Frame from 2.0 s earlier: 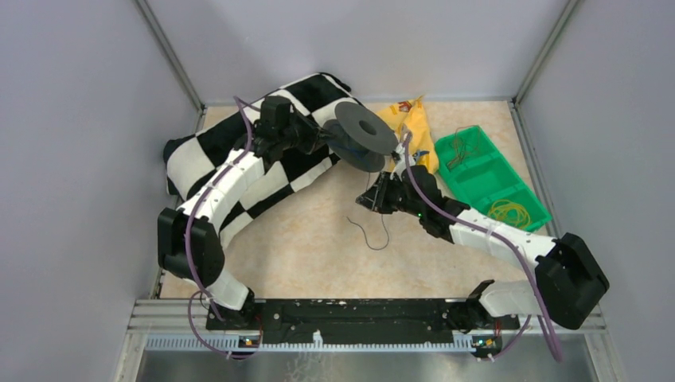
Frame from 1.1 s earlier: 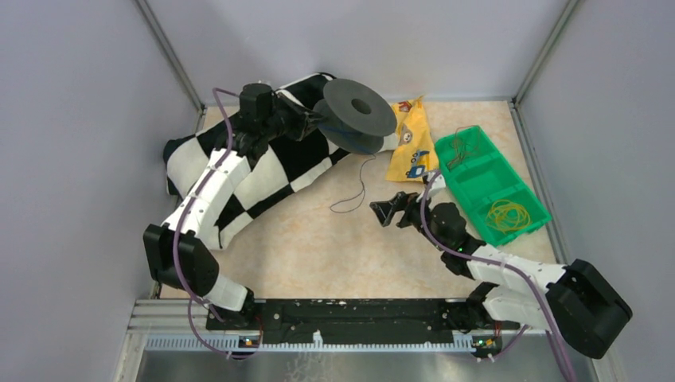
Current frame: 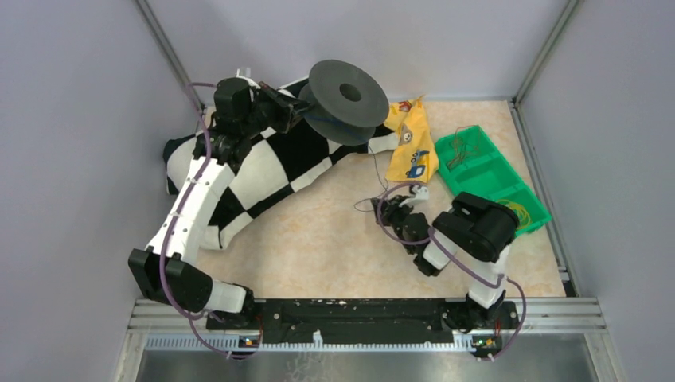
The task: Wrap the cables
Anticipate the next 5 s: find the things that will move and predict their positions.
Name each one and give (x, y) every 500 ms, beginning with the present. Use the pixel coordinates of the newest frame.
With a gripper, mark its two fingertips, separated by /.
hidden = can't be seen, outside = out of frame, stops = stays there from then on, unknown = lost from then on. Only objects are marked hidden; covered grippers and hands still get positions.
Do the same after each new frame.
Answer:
dark grey spool: (344, 102) (362, 163) (367, 208) (357, 189) (368, 167) (370, 148) (368, 142) (358, 126) (352, 115) stops
thin blue cable: (373, 188) (413, 149) (411, 177) (404, 194) (378, 211) (377, 208) (389, 201) (369, 170) (372, 170) stops
robot's left gripper: (312, 104)/(312, 104) (335, 143)/(335, 143) (352, 186)/(352, 186) (346, 171)/(346, 171) (348, 155)/(348, 155) (356, 145)/(356, 145) (351, 133)/(351, 133) (337, 116)/(337, 116) (327, 108)/(327, 108) stops
robot's right gripper: (373, 197)/(373, 197) (418, 153)/(418, 153) (417, 151)/(417, 151) (402, 164)/(403, 164) (364, 180)/(365, 180) (361, 188)/(362, 188) (359, 189)/(376, 190) (378, 206)/(400, 206) (401, 204)/(426, 210) (382, 191)/(391, 207) (378, 185)/(379, 202)

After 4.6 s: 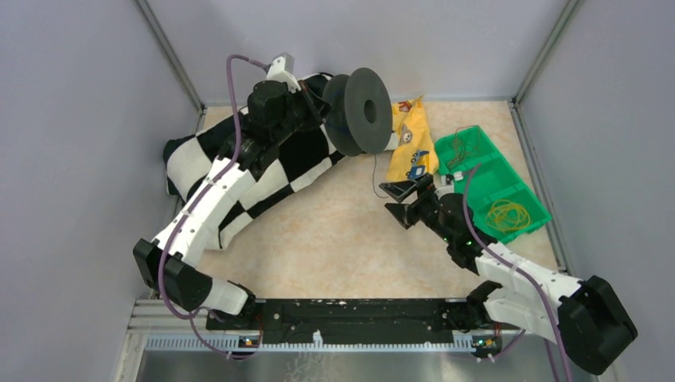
dark grey spool: (356, 112) (357, 113) (358, 114) (358, 119) (358, 140) (360, 185) (365, 196) (362, 177) (361, 175) (361, 174) (369, 164)
thin blue cable: (374, 173) (374, 174) (372, 174) (377, 174) (391, 173) (404, 165) (397, 166) (362, 173) (363, 179) (365, 185) (371, 184)
robot's left gripper: (331, 105)/(331, 105) (332, 107)/(332, 107) (332, 108)/(332, 108) (331, 109)/(331, 109) (335, 123)/(335, 123) (348, 173)/(348, 173) (355, 176)/(355, 176) (349, 162)/(349, 162) (338, 145)/(338, 145) (339, 162)/(339, 162) (343, 165)/(343, 165)
robot's right gripper: (381, 185)/(386, 203) (377, 186)/(378, 202) (374, 192)/(374, 200) (372, 199)/(372, 199) (404, 190)/(404, 191) (435, 144)/(435, 144) (391, 139)/(391, 139) (353, 169)/(353, 169) (358, 198)/(359, 198) (373, 204)/(373, 204) (372, 196)/(372, 196)

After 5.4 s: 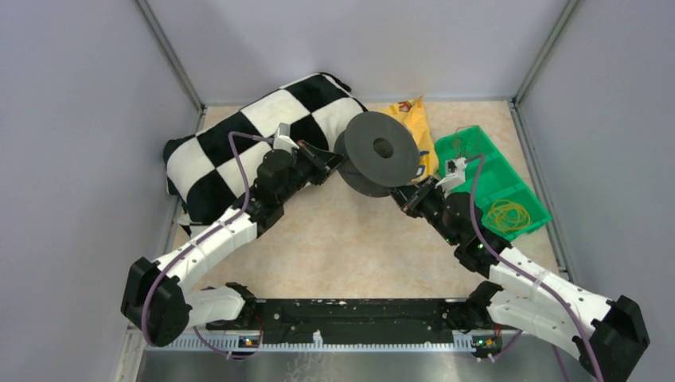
dark grey spool: (377, 154) (377, 157) (381, 160) (382, 168) (379, 170) (375, 167) (371, 164) (371, 167) stops
thin blue cable: (377, 181) (382, 181) (386, 181) (388, 185) (386, 187) (381, 186) (376, 185) (375, 187) (372, 191) (369, 192) (365, 192)
robot's left gripper: (346, 155)/(346, 155) (344, 157)/(344, 157) (346, 157)/(346, 157) (349, 161)/(349, 161) (347, 159)/(347, 159) (343, 163)/(343, 163) (340, 160)/(340, 160) (340, 162)/(340, 162) stops
robot's right gripper: (389, 186)/(389, 186) (395, 181)/(395, 181) (399, 181)/(399, 181) (398, 186)/(398, 186) (395, 184)/(396, 184) (396, 181)/(397, 182) (396, 180)/(399, 182) (402, 183)/(407, 187) (400, 184)/(410, 190) (401, 188)/(411, 195) (415, 188)/(428, 195)

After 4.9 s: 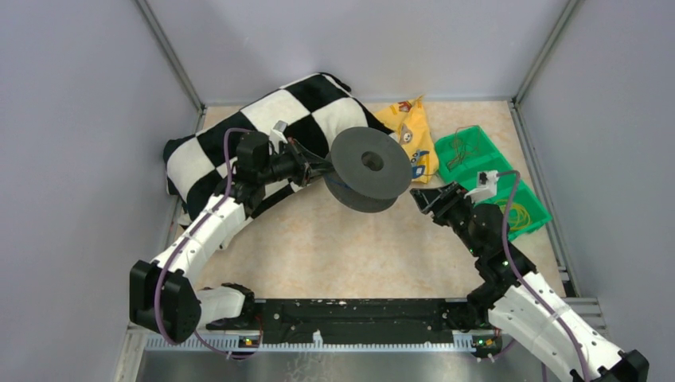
dark grey spool: (368, 170) (368, 175) (369, 178) (370, 181) (367, 199) (362, 213) (367, 226) (367, 236) (369, 239) (372, 236) (374, 232)
thin blue cable: (365, 192) (369, 195) (378, 194) (394, 193) (388, 190) (370, 188) (359, 184) (354, 188) (353, 202) (355, 214) (356, 218)
robot's left gripper: (336, 165)/(336, 165) (339, 169)/(339, 169) (339, 170)/(339, 170) (340, 173)/(340, 173) (341, 183)/(341, 183) (338, 191)/(338, 191) (347, 201)/(347, 201) (350, 205)/(350, 205) (356, 209)/(356, 209) stops
robot's right gripper: (414, 189)/(426, 196) (416, 190)/(429, 197) (418, 182)/(428, 192) (425, 186)/(427, 190) (415, 163)/(416, 163) (379, 163)/(379, 163) (353, 180)/(353, 180) (347, 199)/(347, 199) (340, 211)/(340, 210) (335, 215)/(335, 215) (328, 215)/(329, 215)

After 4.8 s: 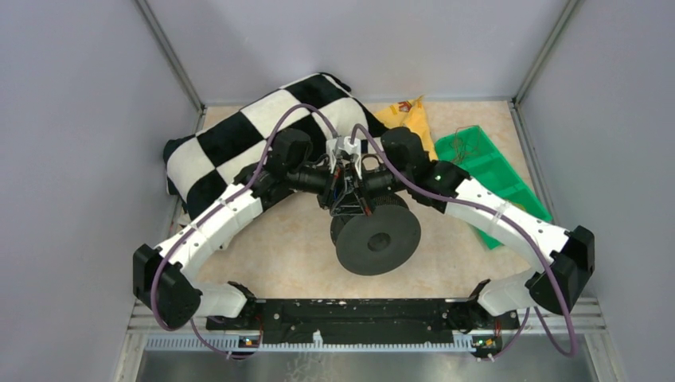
dark grey spool: (374, 233) (372, 229) (370, 219) (370, 212) (370, 210) (368, 206) (358, 189) (347, 164) (347, 156) (351, 158) (355, 160)
thin blue cable: (356, 217) (354, 219) (351, 216) (350, 212) (351, 233) (364, 248) (374, 235) (376, 206) (376, 204) (374, 210) (371, 214)
robot's left gripper: (360, 207)/(360, 207) (358, 203)/(358, 203) (354, 195)/(354, 195) (353, 186)/(353, 186) (353, 187)/(353, 187) (351, 185)/(351, 185) (340, 170)/(340, 170) (320, 153)/(320, 153) (321, 151)/(321, 151) (323, 154)/(323, 154) (326, 154)/(326, 154)
robot's right gripper: (330, 213)/(330, 212) (330, 222)/(330, 215) (329, 218)/(330, 207) (324, 204)/(328, 190) (324, 188)/(331, 173) (341, 165)/(355, 152) (402, 167)/(422, 165) (394, 209)/(404, 222) (383, 204)/(381, 225) (385, 203)/(380, 224) (380, 201)/(375, 222)

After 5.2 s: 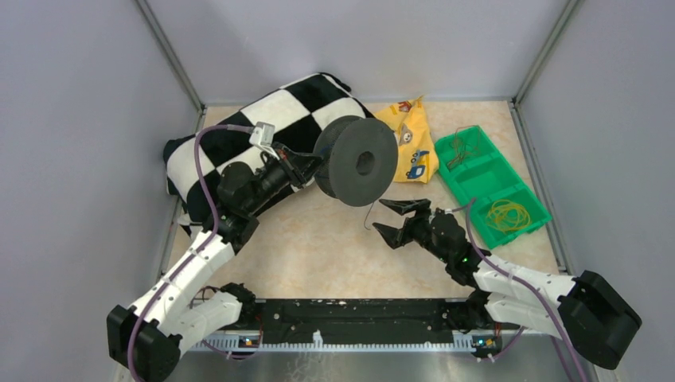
dark grey spool: (355, 160) (354, 153) (355, 151) (358, 153) (358, 158) (358, 176) (358, 211) (361, 214) (358, 201) (353, 192) (349, 184)
thin blue cable: (368, 214) (367, 208) (367, 207) (369, 206) (374, 204) (385, 199) (385, 184) (361, 183) (343, 192) (342, 190) (344, 187)
robot's left gripper: (325, 155)/(325, 155) (324, 151)/(324, 151) (323, 150)/(323, 150) (325, 151)/(325, 151) (325, 153)/(325, 153) (333, 163)/(333, 163) (340, 194)/(340, 194) (346, 194)/(346, 194) (341, 185)/(341, 185) (338, 169)/(338, 169) (331, 171)/(331, 171)
robot's right gripper: (380, 200)/(374, 222) (379, 206)/(374, 228) (371, 209)/(368, 231) (363, 208)/(360, 219) (365, 212)/(365, 212) (409, 183)/(408, 184) (401, 156)/(401, 157) (358, 157)/(358, 157) (340, 178)/(340, 178) (335, 186)/(335, 186) (331, 189)/(331, 189)

